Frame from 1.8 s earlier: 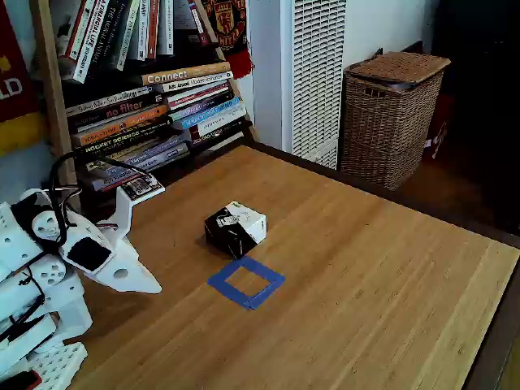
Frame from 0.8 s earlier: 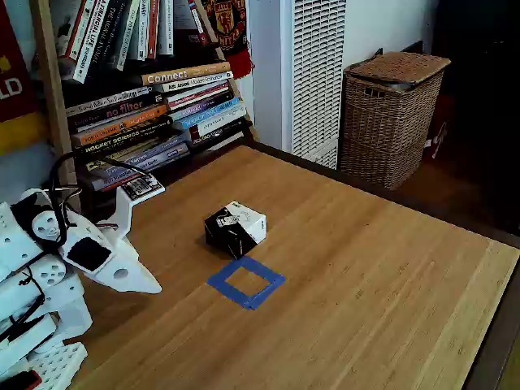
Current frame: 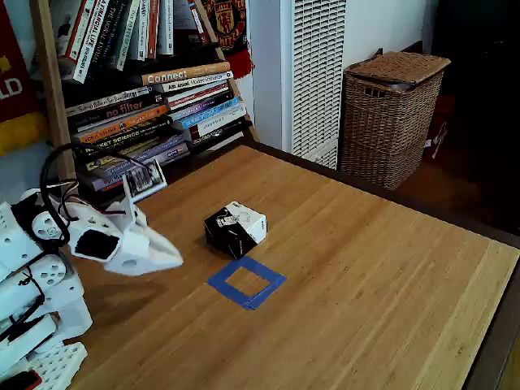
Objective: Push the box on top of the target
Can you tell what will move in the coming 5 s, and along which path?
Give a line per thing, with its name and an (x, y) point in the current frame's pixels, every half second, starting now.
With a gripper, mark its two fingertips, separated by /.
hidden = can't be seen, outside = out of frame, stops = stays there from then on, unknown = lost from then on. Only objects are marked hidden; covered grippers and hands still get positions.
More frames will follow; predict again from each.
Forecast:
gripper: (180, 260)/(180, 260) (195, 230)/(195, 230) (231, 172)/(231, 173) (261, 181)/(261, 181) (283, 172)/(283, 172) (273, 186)/(273, 186) (271, 188)/(271, 188) (266, 198)/(267, 198) (256, 209)/(256, 209) (252, 213)/(252, 213) (245, 218)/(245, 218)

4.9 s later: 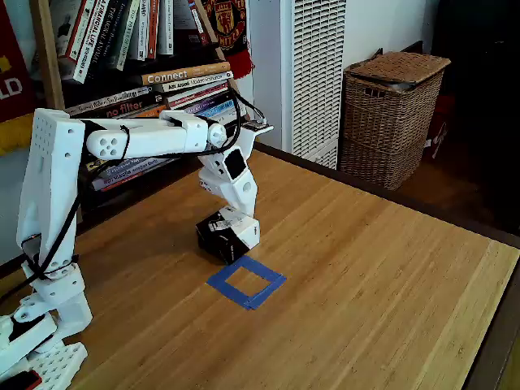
black and white box: (228, 235) (222, 239) (215, 243) (211, 246) (210, 247) (210, 247) (210, 247) (210, 247) (210, 247) (214, 248) (217, 250)
gripper: (247, 217)/(247, 217) (237, 229)/(237, 229) (234, 224)/(234, 224) (231, 230)/(231, 230) (247, 205)/(247, 205) (240, 184)/(240, 184) (213, 199)/(212, 199) (193, 216)/(193, 216) (201, 224)/(201, 224) (216, 217)/(216, 217) (211, 228)/(211, 228)

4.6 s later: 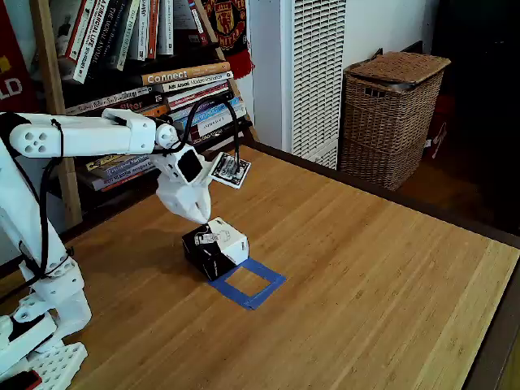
black and white box: (215, 249) (217, 251) (219, 253) (222, 255) (225, 256) (229, 259) (235, 262) (235, 262) (235, 263) (236, 266) (237, 267)
gripper: (217, 217)/(217, 217) (205, 229)/(205, 229) (204, 229)/(204, 229) (213, 234)/(213, 234) (217, 232)/(217, 233) (227, 227)/(227, 227) (228, 236)/(228, 236) (219, 236)/(219, 236) (218, 242)/(218, 242) (223, 245)/(223, 245) (224, 245)/(224, 245)

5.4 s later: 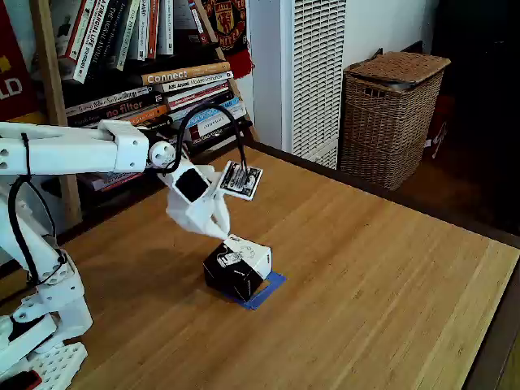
gripper: (236, 229)/(236, 229) (240, 229)/(240, 229) (225, 228)/(225, 228) (231, 234)/(231, 235) (227, 242)/(227, 243) (227, 243)/(227, 243) (230, 243)/(230, 243) (231, 239)/(231, 239) (238, 234)/(238, 234) (242, 235)/(242, 235) (242, 217)/(241, 218)

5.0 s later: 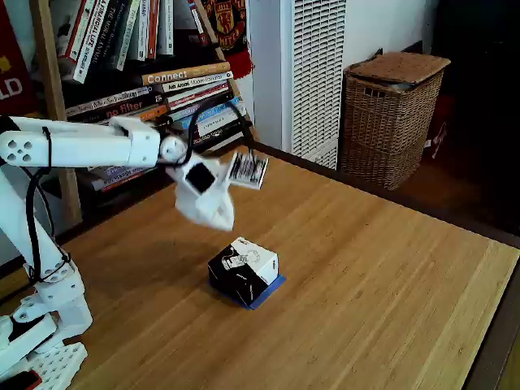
gripper: (242, 217)/(241, 218) (232, 185)/(232, 186) (207, 189)/(207, 189) (183, 209)/(183, 209) (172, 211)/(172, 211) (170, 229)/(170, 229) (169, 251)/(169, 251) (165, 267)/(165, 267) (159, 289)/(159, 289) stops

